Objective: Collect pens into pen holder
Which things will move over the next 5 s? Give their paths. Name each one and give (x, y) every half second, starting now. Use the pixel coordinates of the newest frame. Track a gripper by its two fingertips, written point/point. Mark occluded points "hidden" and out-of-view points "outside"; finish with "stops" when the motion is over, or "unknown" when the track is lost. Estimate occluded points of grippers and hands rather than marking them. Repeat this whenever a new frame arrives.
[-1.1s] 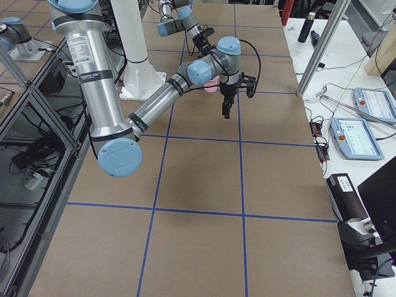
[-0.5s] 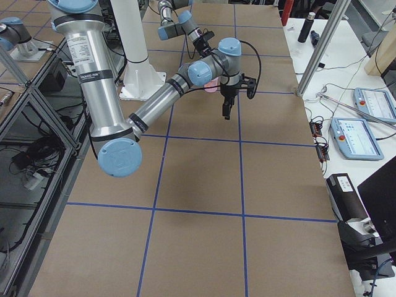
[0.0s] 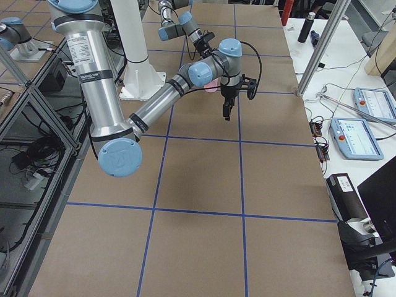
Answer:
robot's left gripper: (217, 68)/(215, 70) (220, 61)/(211, 67) (228, 40)/(220, 46) (230, 21)/(224, 27) (225, 8)/(223, 14) (225, 1)/(224, 6) outside/(223, 3) outside outside/(215, 0) outside outside
robot's right gripper: (232, 106)/(228, 120) (232, 106)/(228, 120) (237, 115)/(234, 129) (241, 137)/(241, 154) (235, 159)/(236, 179) (232, 164)/(233, 184) (232, 167)/(233, 187) (232, 169)/(232, 189) (230, 170)/(231, 191) (223, 179)/(223, 199) (220, 181)/(221, 202)

